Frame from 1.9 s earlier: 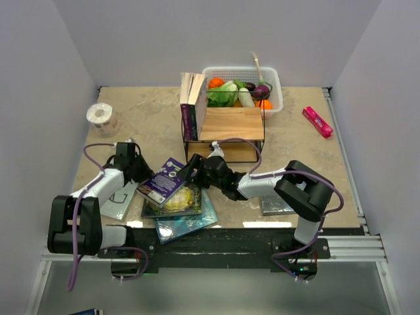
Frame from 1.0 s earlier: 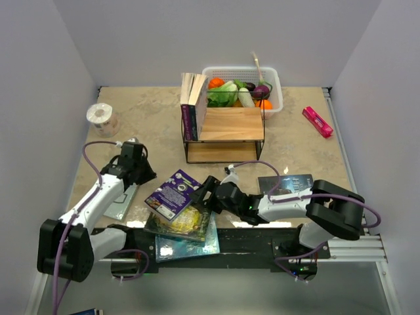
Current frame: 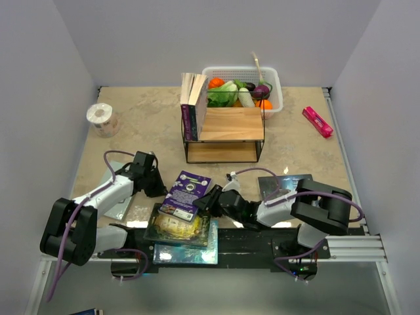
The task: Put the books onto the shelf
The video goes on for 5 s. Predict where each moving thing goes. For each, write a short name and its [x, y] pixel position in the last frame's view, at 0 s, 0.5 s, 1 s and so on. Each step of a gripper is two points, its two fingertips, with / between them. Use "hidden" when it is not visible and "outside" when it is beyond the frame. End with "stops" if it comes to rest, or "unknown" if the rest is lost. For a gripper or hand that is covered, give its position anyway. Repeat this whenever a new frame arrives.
purple paperback book: [185, 196] [189, 199] [193, 201] [201, 197] [222, 161] [224, 133] [226, 105] [223, 100] [218, 102] [215, 105] [214, 107]
robot's left gripper: [167, 193]/[167, 192] [168, 191]/[169, 191] [165, 186]/[166, 186] [153, 169]/[154, 169] [148, 158]/[148, 157] [153, 133]/[154, 132] [156, 127]/[157, 126] [160, 126]/[161, 126] stops
robot's right gripper: [194, 203]/[198, 205] [188, 204]/[190, 205] [187, 208]/[189, 208] [213, 212]/[215, 210] [232, 167]/[236, 166] [223, 126]/[229, 125] [226, 114]/[232, 114] [214, 120]/[219, 120] [212, 119]/[217, 119] [211, 118]/[216, 118] [208, 123]/[213, 123]

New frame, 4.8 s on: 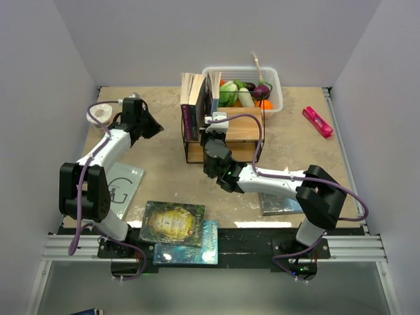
purple paperback book: [214, 107] [213, 108] [213, 108] [213, 108] [211, 108] [208, 108] stops
robot's left gripper: [162, 129]/[162, 128] [162, 129]/[163, 129] [162, 130]/[163, 130] [161, 127]/[162, 126] [169, 118]/[170, 118] [176, 117]/[176, 116] stops
robot's right gripper: [209, 121]/[214, 121] [202, 129]/[215, 129] [201, 130]/[223, 128] [233, 126]/[239, 126] [228, 117]/[228, 117] [216, 115]/[216, 115] [211, 112]/[212, 112] [209, 113]/[210, 113] [215, 111]/[215, 111] [218, 123]/[219, 123] [207, 141]/[207, 141]

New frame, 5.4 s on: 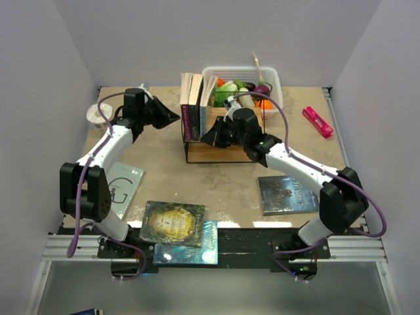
robot's left gripper: [179, 117]/[179, 117] [178, 117]/[179, 116] [178, 118]/[179, 118] [178, 118]/[178, 118] [178, 117]/[178, 116] [177, 116]/[178, 116] [177, 117]/[177, 116] [177, 116]/[177, 116] [177, 116]/[177, 116] [178, 107]/[178, 107] [180, 109]/[180, 108]
robot's right gripper: [202, 139]/[202, 139] [201, 137]/[201, 137] [200, 136]/[200, 136] [208, 136]/[208, 136] [211, 128]/[211, 128] [196, 132]/[196, 132] [195, 125]/[195, 125] [194, 124]/[195, 124] [205, 125]/[206, 125] [224, 109]/[224, 109] [215, 103]/[215, 103]

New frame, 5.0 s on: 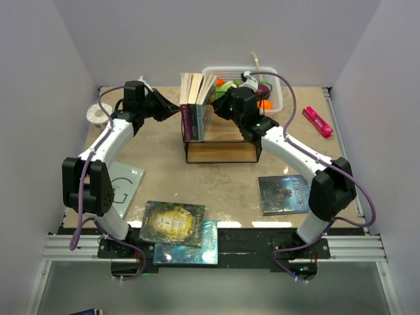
green and gold book: [172, 224] [172, 224] [172, 224] [172, 224] [172, 224] [172, 224] [172, 224] [172, 224] [171, 223] [182, 223] [196, 230]
robot's left gripper: [180, 109]/[180, 109] [180, 108]/[181, 108] [180, 108]/[180, 108] [176, 108]/[177, 107] [162, 129]/[163, 128] [153, 172]/[155, 171] [149, 178]/[151, 177] [152, 194]/[154, 193] [153, 193]/[154, 192] [152, 188]/[154, 186] [174, 162]/[176, 162]
robot's right gripper: [214, 103]/[215, 103] [210, 103]/[211, 103] [211, 102]/[211, 102] [220, 100]/[220, 100] [238, 140]/[239, 141] [218, 185]/[231, 184] [215, 196]/[230, 196] [206, 203]/[219, 204] [192, 219]/[198, 218] [204, 216]/[205, 216] [218, 220]/[219, 219]

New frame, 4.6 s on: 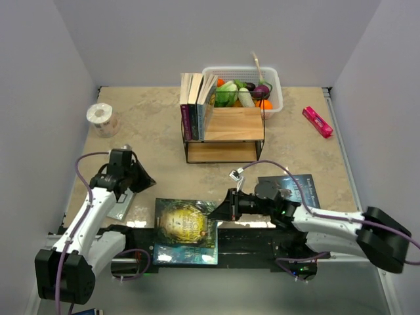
green and gold book: [186, 223] [199, 232] [211, 217] [217, 199] [218, 177] [219, 173] [218, 175] [215, 178] [211, 180] [211, 184] [206, 172]
robot's left gripper: [153, 183]/[155, 182] [179, 165]/[181, 165] [179, 178]/[181, 178] [174, 175]/[176, 174] [177, 180]/[178, 179] [179, 181]/[183, 178] [183, 184]/[185, 180] [184, 187]/[187, 181] [186, 187]/[189, 181] [190, 184]/[190, 183] [188, 174]/[187, 173]
robot's right gripper: [209, 216]/[209, 216] [220, 220]/[221, 219] [229, 209]/[231, 209] [237, 199]/[238, 200] [237, 182]/[237, 183] [236, 179]/[237, 180] [237, 182]/[238, 183] [235, 184]/[235, 185] [231, 184]/[231, 185] [231, 190]/[232, 191] [232, 183]/[238, 188]

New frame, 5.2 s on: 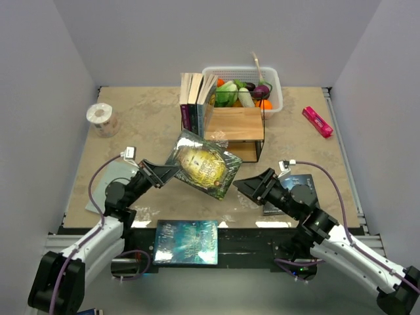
green and gold book: [203, 165] [204, 173] [204, 172] [204, 172] [206, 173] [210, 176] [211, 179] [211, 181] [211, 183] [214, 174] [215, 164]
robot's left gripper: [181, 166]/[181, 166] [183, 173]/[184, 173] [184, 172]/[184, 171] [186, 173]/[186, 172] [187, 173]/[188, 172] [189, 181]/[190, 179] [184, 182]/[190, 177] [157, 197]/[169, 190] [155, 193]/[167, 186] [159, 188]/[170, 181] [159, 188]/[170, 180]
robot's right gripper: [233, 182]/[238, 188] [232, 187]/[237, 194] [229, 189]/[233, 196] [221, 190]/[223, 193] [219, 190]/[219, 192] [225, 195]/[227, 196] [226, 193]/[229, 195] [231, 186]/[233, 187] [230, 188]/[231, 189] [235, 180]/[235, 181] [232, 171]/[233, 173]

